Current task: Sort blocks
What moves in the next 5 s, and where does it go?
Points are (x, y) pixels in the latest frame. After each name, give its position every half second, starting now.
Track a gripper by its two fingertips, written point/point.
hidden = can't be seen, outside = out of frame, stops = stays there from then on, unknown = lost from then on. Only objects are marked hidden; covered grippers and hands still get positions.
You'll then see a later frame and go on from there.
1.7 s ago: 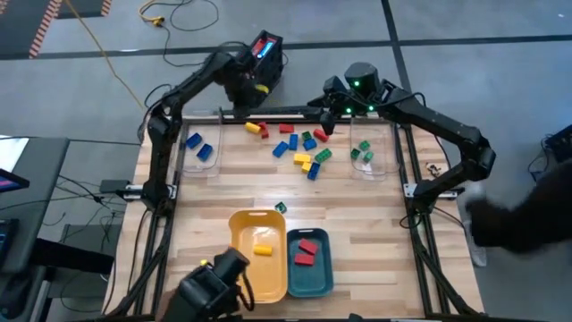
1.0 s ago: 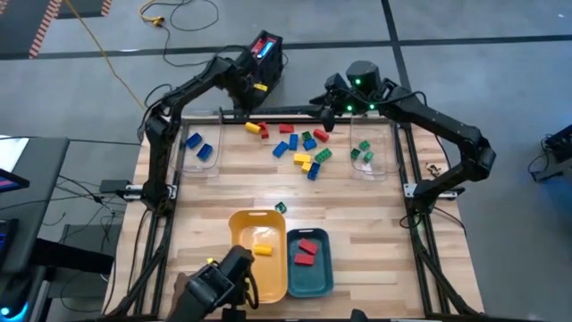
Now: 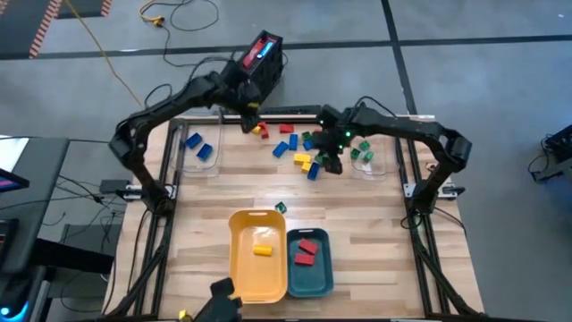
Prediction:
square yellow block: (307, 167) (307, 167) (307, 167) (303, 167) (301, 166) (306, 171) (318, 182) (330, 192) (334, 197) stops
blue block: (314, 171) (314, 171) (314, 171) (313, 167) (311, 161) (306, 154) (294, 147) (283, 139) (278, 136) stops
robot's left gripper: (258, 111)/(260, 117) (253, 108)/(257, 117) (252, 110)/(255, 120) (248, 110)/(251, 121) (247, 111)/(250, 121) (266, 127)/(268, 133) (280, 128)/(283, 129) (272, 134)/(277, 141) (267, 130)/(272, 137) (257, 128)/(264, 135) (254, 131)/(260, 139)
robot's right gripper: (319, 168)/(319, 157) (315, 181)/(312, 169) (317, 178)/(313, 163) (317, 175)/(313, 160) (318, 175)/(315, 160) (302, 156)/(300, 138) (297, 142)/(296, 122) (303, 155)/(303, 137) (305, 163)/(304, 148) (298, 172)/(295, 159) (300, 172)/(297, 160)

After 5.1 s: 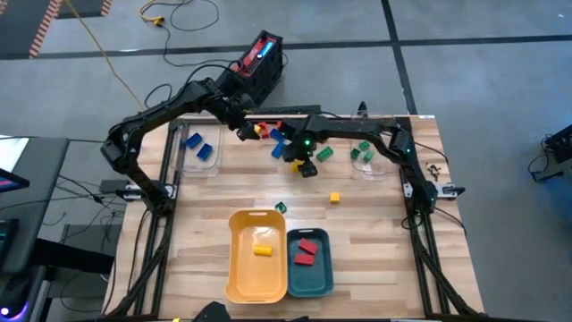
long yellow block: (297, 164) (297, 163) (293, 145) (285, 114) (280, 105) (281, 110) (290, 144) (292, 177) (271, 203) (255, 230) (263, 232)
robot's left gripper: (254, 131)/(260, 139) (252, 132)/(258, 140) (253, 123)/(255, 136) (274, 96)/(275, 115) (277, 91)/(278, 109) (278, 80)/(281, 99) (260, 81)/(266, 100) (249, 91)/(256, 109) (244, 94)/(251, 111) (238, 96)/(245, 114) (226, 96)/(233, 114)
robot's right gripper: (301, 172)/(296, 160) (302, 172)/(300, 167) (300, 158)/(300, 154) (283, 111)/(284, 108) (280, 105)/(280, 102) (276, 93)/(276, 90) (285, 110)/(284, 107) (294, 181)/(292, 177) (267, 207)/(266, 203) (254, 234)/(254, 230) (265, 242)/(266, 238)

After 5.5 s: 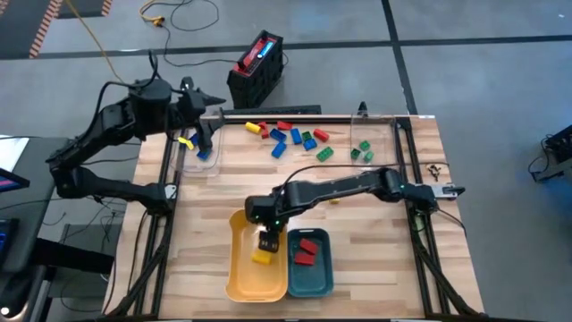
square yellow block: (334, 197) (334, 197) (334, 197) (334, 197) (334, 197) (334, 198) hidden (312, 160) (282, 182) (259, 223) hidden
rounded yellow block: (261, 257) (257, 272) (253, 288) stops
robot's left gripper: (227, 102)/(233, 120) (250, 120)/(252, 137) (266, 121)/(269, 135) (265, 134)/(268, 147) (253, 126)/(258, 139) (250, 128)/(254, 141) (246, 122)/(251, 135) (250, 123)/(253, 138) (237, 112)/(243, 126) (228, 119)/(232, 134) (219, 127)/(223, 143)
robot's right gripper: (262, 239)/(265, 225) (296, 200)/(301, 187) (329, 192)/(332, 180) (334, 203)/(337, 188) (333, 206)/(333, 188) (335, 209)/(333, 193) (335, 201)/(334, 196) (309, 166)/(310, 160) (281, 191)/(279, 184) (248, 236)/(247, 229) (258, 250)/(257, 244)

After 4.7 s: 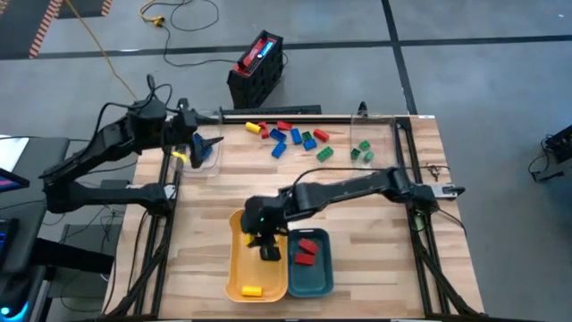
square yellow block: (249, 240) hidden hidden hidden (265, 246) stops
robot's left gripper: (220, 122)/(225, 138) (219, 127)/(223, 142) (219, 127)/(223, 142) (225, 136)/(228, 151) (255, 140)/(256, 152) (261, 130)/(264, 141) (256, 124)/(260, 134) (247, 124)/(251, 133) (250, 112)/(253, 121) (241, 108)/(243, 115) (241, 112)/(241, 120)
robot's right gripper: (249, 245)/(248, 238) (267, 251)/(266, 244) (269, 251)/(268, 241) (261, 236)/(261, 223) (278, 175)/(279, 162) (287, 150)/(288, 138) (301, 141)/(303, 132) (295, 144)/(298, 135) stops

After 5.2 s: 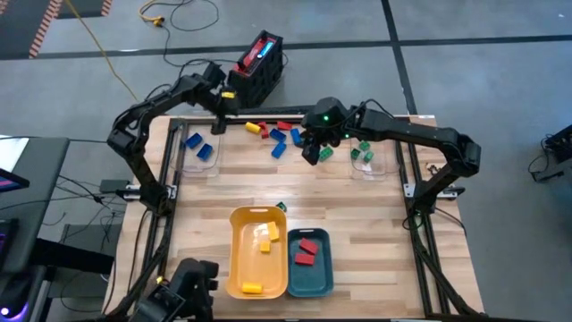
robot's left gripper: (238, 117)/(236, 125) (237, 124)/(236, 131) (246, 120)/(245, 128) (246, 121)/(243, 128) (255, 114)/(252, 121) (261, 115)/(259, 122) (257, 109)/(256, 116) (258, 109)/(259, 116) (260, 111)/(261, 118) (259, 104)/(260, 111) (266, 114)/(267, 121)
robot's right gripper: (295, 145)/(299, 137) (293, 148)/(297, 140) (291, 149)/(295, 141) (289, 148)/(292, 140) (286, 146)/(290, 138) (286, 145)/(290, 137) (287, 144)/(291, 137) (288, 131)/(292, 125) (288, 130)/(292, 124) (302, 140)/(306, 133) (314, 141)/(321, 134)

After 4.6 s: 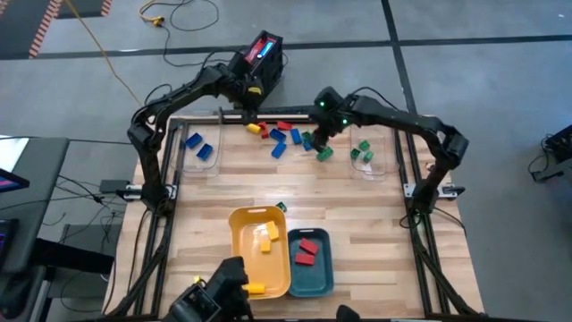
robot's left gripper: (260, 107)/(261, 113) (266, 114)/(267, 121) (262, 110)/(262, 117) (261, 111)/(262, 118) (260, 109)/(261, 116) (257, 106)/(258, 114) (254, 110)/(255, 118) (254, 110)/(255, 118) (258, 107)/(258, 116) (245, 99)/(246, 103) (251, 104)/(250, 108)
robot's right gripper: (309, 142)/(313, 135) (313, 140)/(320, 133) (318, 135)/(325, 127) (322, 141)/(328, 134) (324, 141)/(328, 136) (326, 140)/(328, 138) (320, 138)/(325, 132) (319, 138)/(325, 131) (319, 135)/(325, 128) (304, 128)/(311, 119) (290, 134)/(297, 124)

